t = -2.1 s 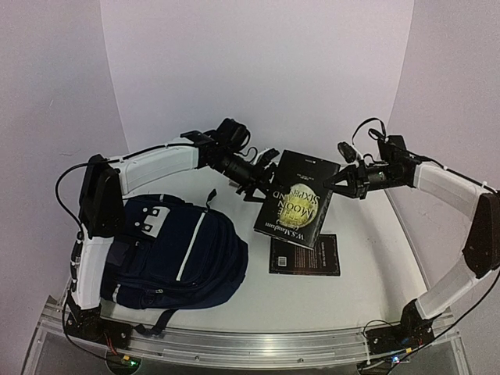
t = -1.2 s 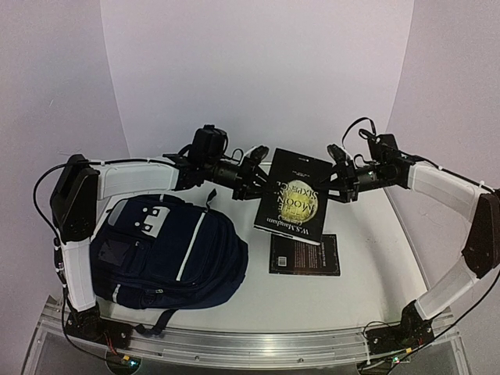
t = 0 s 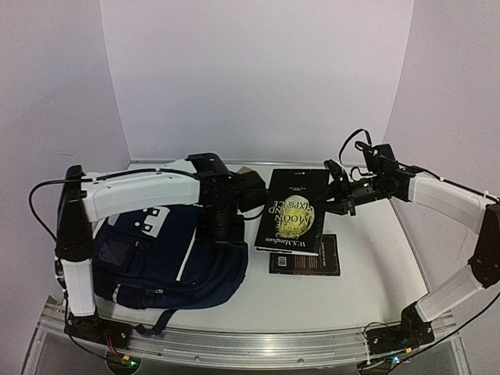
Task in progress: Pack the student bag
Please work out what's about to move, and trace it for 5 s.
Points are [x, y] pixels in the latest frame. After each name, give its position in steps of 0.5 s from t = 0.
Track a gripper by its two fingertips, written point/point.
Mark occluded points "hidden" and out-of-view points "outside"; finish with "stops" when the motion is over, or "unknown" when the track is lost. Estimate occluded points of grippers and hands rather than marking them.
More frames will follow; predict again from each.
black Moon and Sixpence book: [293, 211] [293, 212] [293, 213] [293, 214] [280, 212] [264, 210] [252, 208] hidden hidden hidden hidden
navy backpack: [168, 252] [168, 252] [168, 252] [168, 252] [174, 250] [182, 246] [189, 242] [192, 238] [196, 234] [199, 230] [199, 229]
robot's left gripper: [209, 245]/[233, 247] [214, 244]/[232, 244] [207, 235]/[225, 233] [198, 252]/[216, 254] [209, 222]/[211, 223] [203, 203]/[204, 203] [199, 200]/[200, 200] [205, 191]/[206, 191] [211, 189]/[212, 189] [219, 187]/[220, 187] [204, 184]/[205, 184]
robot's right gripper: [311, 204]/[312, 206] [311, 204]/[311, 206] [311, 205]/[311, 207] [310, 206]/[311, 208] [307, 207]/[308, 209] [293, 194]/[294, 196] [262, 207]/[263, 209] [240, 226]/[242, 228] [217, 217]/[218, 219] [197, 216]/[199, 219] [202, 206]/[216, 218]

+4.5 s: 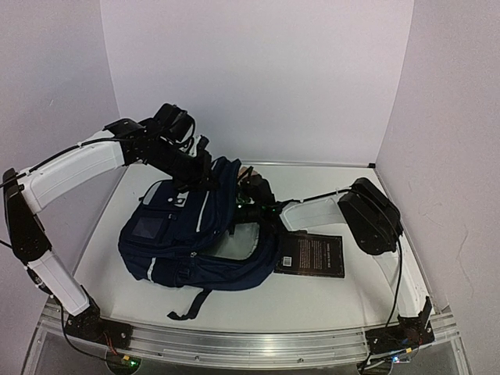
navy backpack: [199, 230] [199, 229] [199, 229] [198, 229] [198, 229] [197, 230] [197, 232] [195, 233] [192, 234] stops
robot's left gripper: [219, 187]/[220, 187] [204, 184]/[205, 184] [204, 186]/[205, 185] [204, 185]/[205, 185] [204, 186]/[205, 185] [205, 188]/[205, 187] [202, 195]/[203, 195] [205, 218]/[219, 214] [251, 237]/[274, 238] [269, 249]/[288, 250] [270, 252]/[287, 252]
robot's right gripper: [197, 216]/[199, 219] [202, 206]/[216, 218] [214, 214]/[223, 221] [200, 210]/[217, 220] [220, 210]/[234, 218] [201, 218]/[208, 224] [233, 173]/[247, 188] [303, 188]/[318, 194] [349, 233]/[363, 235] [341, 249]/[352, 254] [335, 235]/[340, 239]

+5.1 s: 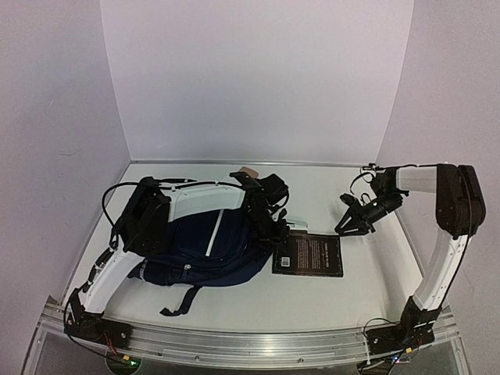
brown Three Days to See book: [308, 255] [307, 254] [307, 252] [308, 235] [307, 221] [306, 217] [306, 213] [278, 161] [260, 118] [273, 112] [283, 121]
white stapler: [291, 224] [291, 224] [291, 224] hidden hidden hidden hidden hidden [298, 216] stops
robot's left gripper: [270, 252]/[287, 252] [270, 253]/[287, 253] [270, 252]/[286, 253] [264, 247]/[286, 249] [272, 219]/[293, 245] [297, 215]/[311, 243] [305, 229]/[305, 231] [290, 195]/[292, 196] [247, 122]/[249, 121] [265, 121]/[267, 120] [273, 123]/[274, 122]
robot's right gripper: [336, 231]/[339, 234] [341, 234]/[349, 237] [332, 240]/[335, 241] [333, 228]/[333, 228] [330, 200]/[330, 201] [330, 196]/[330, 197] [330, 191]/[331, 197] [342, 133]/[351, 155] [324, 135]/[326, 163] [307, 123]/[308, 149] [298, 127]/[298, 143]

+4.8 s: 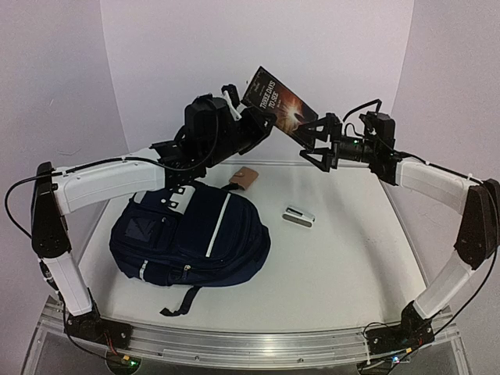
brown Three Days to See book: [280, 108] [287, 140] [293, 173] [299, 205] [298, 194] [295, 169] [293, 148] [299, 148] [307, 159] [315, 182] [316, 185]
robot's left gripper: [271, 119]/[273, 118] [243, 146]/[261, 127] [235, 150]/[265, 148] [258, 190]/[278, 198] [284, 199]/[285, 199] [259, 152]/[260, 151] [273, 150]/[274, 149] [276, 148]/[277, 147] [281, 155]/[284, 151] [243, 195]/[264, 195] [244, 230]/[260, 238]
robot's right gripper: [300, 129]/[301, 153] [302, 132]/[302, 133] [317, 175]/[317, 175] [329, 206]/[329, 205] [327, 192]/[326, 182] [330, 162]/[334, 172] [316, 157]/[317, 165] [317, 155]/[317, 157] [317, 157]/[317, 158] [328, 182]/[328, 183] [329, 186]/[330, 187]

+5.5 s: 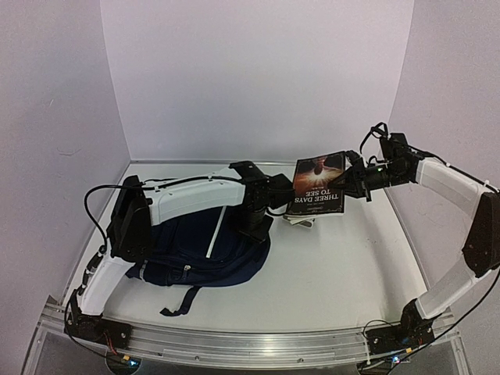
brown Three Days to See book: [316, 186] [316, 186] [316, 186] [315, 184] [313, 182] [313, 182] [313, 182] [307, 183] [282, 184] [237, 208] [222, 218]
navy backpack: [190, 233] [190, 232] [190, 231] [191, 231] [193, 230] [193, 230] [193, 230] [195, 229] [201, 227] [209, 224] [210, 224]
robot's left gripper: [239, 233]/[254, 239] [240, 238]/[248, 242] [243, 228]/[244, 228] [235, 195]/[236, 195] [225, 188]/[241, 187] [226, 208]/[245, 211] [232, 216]/[246, 219] [236, 211]/[237, 212] [224, 182]/[225, 181] [231, 176]/[232, 175] [232, 174]/[233, 174]
robot's right gripper: [329, 187]/[330, 188] [329, 187]/[330, 188] [329, 187]/[330, 188] [327, 187]/[327, 188] [326, 182]/[326, 183] [325, 182]/[326, 183] [325, 183]/[326, 184] [324, 182]/[324, 183] [303, 186]/[304, 187] [251, 208]/[251, 210] [239, 221]/[239, 222]

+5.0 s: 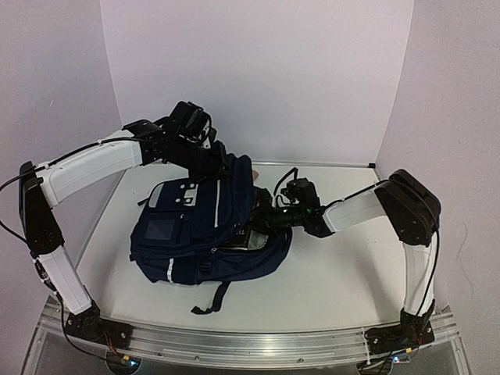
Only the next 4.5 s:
brown Three Days to See book: [223, 218] [205, 218] [205, 218] hidden hidden hidden hidden hidden hidden hidden
robot's left gripper: [232, 174]/[232, 174] [233, 174]/[234, 174] [233, 175]/[234, 174] [234, 180]/[235, 180] [220, 202]/[239, 193] [181, 217]/[211, 201] [156, 230]/[183, 213] [153, 248]/[180, 233] [171, 240]/[196, 230] [173, 241]/[198, 230]
robot's right gripper: [240, 222]/[240, 223] [223, 215]/[230, 224] [245, 212]/[252, 217] [229, 206]/[233, 212] [278, 183]/[287, 192] [290, 215]/[303, 215] [247, 250]/[262, 244] [259, 261]/[273, 255] [269, 228]/[284, 222] [233, 249]/[250, 242]

